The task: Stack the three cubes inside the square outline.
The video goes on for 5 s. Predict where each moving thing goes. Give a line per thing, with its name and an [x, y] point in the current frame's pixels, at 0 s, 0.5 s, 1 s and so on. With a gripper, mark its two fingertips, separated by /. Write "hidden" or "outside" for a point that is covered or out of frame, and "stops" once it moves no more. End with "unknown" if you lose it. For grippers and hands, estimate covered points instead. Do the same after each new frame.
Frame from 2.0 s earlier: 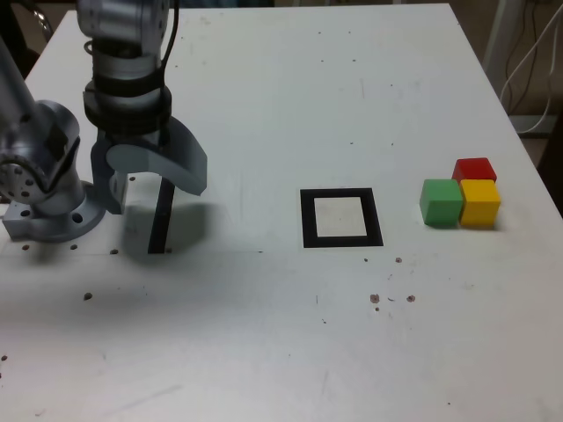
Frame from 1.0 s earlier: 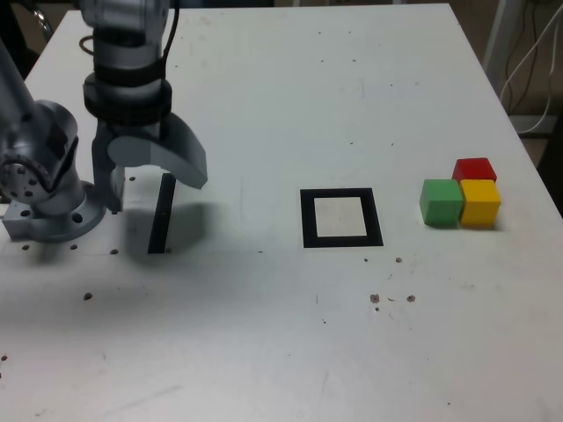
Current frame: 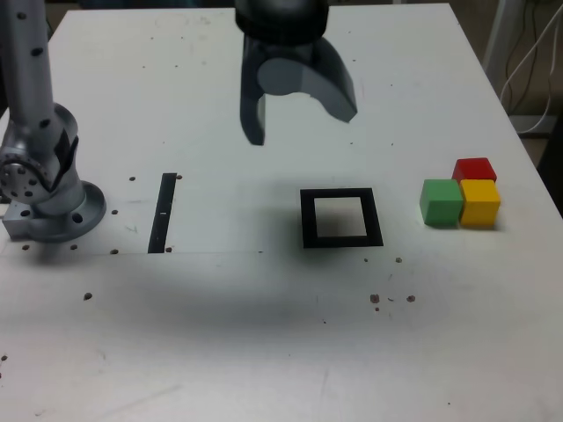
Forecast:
red cube: [474, 179] [474, 179] [474, 179] [474, 179] [474, 179] [474, 179] [471, 180] [469, 172] [475, 150] [407, 115] [343, 145]
gripper: [344, 137]/[262, 130] [420, 132]/[337, 121] [502, 121]/[417, 113] [512, 143]/[437, 133] [503, 169]/[438, 157] [503, 181]/[443, 171] [493, 191]/[448, 183] [480, 190]/[451, 185] [485, 164]/[462, 161] [419, 131]/[394, 126] [353, 159]/[329, 156]

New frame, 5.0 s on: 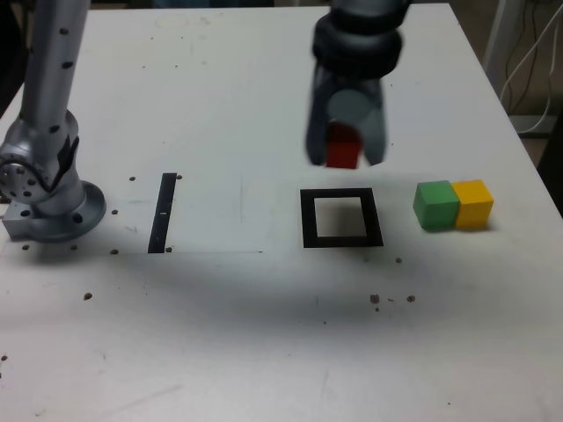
red cube: [343, 145] [324, 181] [336, 193] [345, 201] stops
gripper: [353, 159]/[329, 156] [334, 196]/[311, 193] [346, 207]/[323, 205] [362, 214]/[330, 212] [398, 207]/[325, 201] [407, 187]/[331, 180] [436, 156]/[357, 132] [464, 152]/[401, 107] [491, 187]/[450, 125] [510, 211]/[476, 148] [507, 235]/[475, 174]

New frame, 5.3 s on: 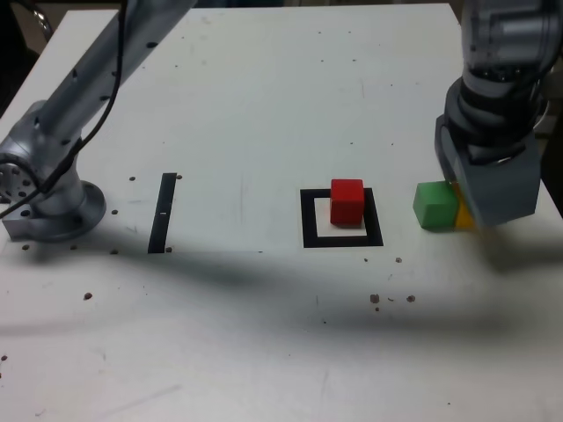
yellow cube: [472, 204] [473, 207] [475, 208] [469, 182] [462, 156] [417, 138] [365, 135] [347, 136] [338, 143] [342, 154] [347, 162]
gripper: [499, 239]/[473, 183] [500, 241]/[479, 194] [496, 238]/[481, 203] [502, 237]/[491, 212] [510, 183]/[496, 158] [430, 159]/[409, 136] [386, 135]/[361, 123] [355, 134]/[328, 130] [349, 142]/[322, 139] [347, 156]/[321, 153] [358, 163]/[331, 160]

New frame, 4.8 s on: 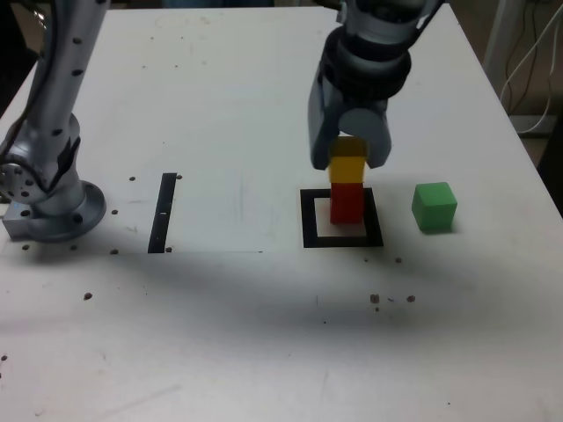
yellow cube: [347, 160] [347, 165] [347, 170] [348, 174] [353, 178] stops
gripper: [354, 158]/[328, 155] [358, 164]/[330, 161] [357, 171]/[328, 167] [383, 177]/[327, 170] [395, 177]/[322, 167] [377, 143]/[300, 130] [439, 117]/[351, 115] [490, 160]/[404, 158] [472, 188]/[397, 181] [463, 208]/[395, 201] [464, 212]/[405, 208]

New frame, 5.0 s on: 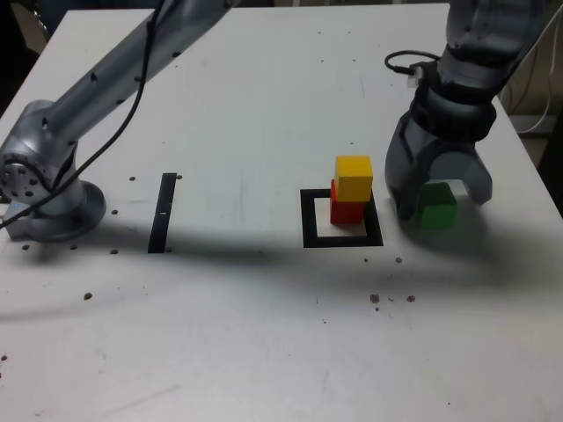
green cube: [435, 207] [437, 206] [444, 205] [440, 171] [408, 100] [351, 129] [355, 141] [360, 150] [362, 155] stops
gripper: [464, 212]/[405, 208] [468, 214]/[417, 212] [445, 214]/[424, 214] [443, 178]/[434, 178] [391, 100]/[381, 100] [343, 135]/[332, 133] [352, 152]/[342, 151] [356, 158]/[342, 157] [398, 169]/[344, 165] [404, 144]/[323, 138] [331, 125]/[246, 112]

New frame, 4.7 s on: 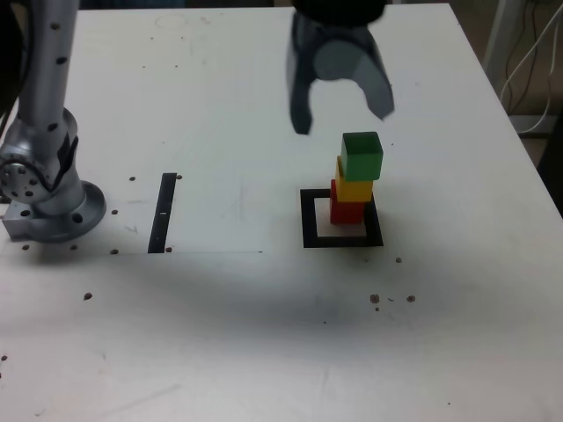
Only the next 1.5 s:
gripper: [387, 125]/[304, 118] [277, 133]/[193, 116] [229, 195]/[150, 182] [209, 207]/[132, 193]

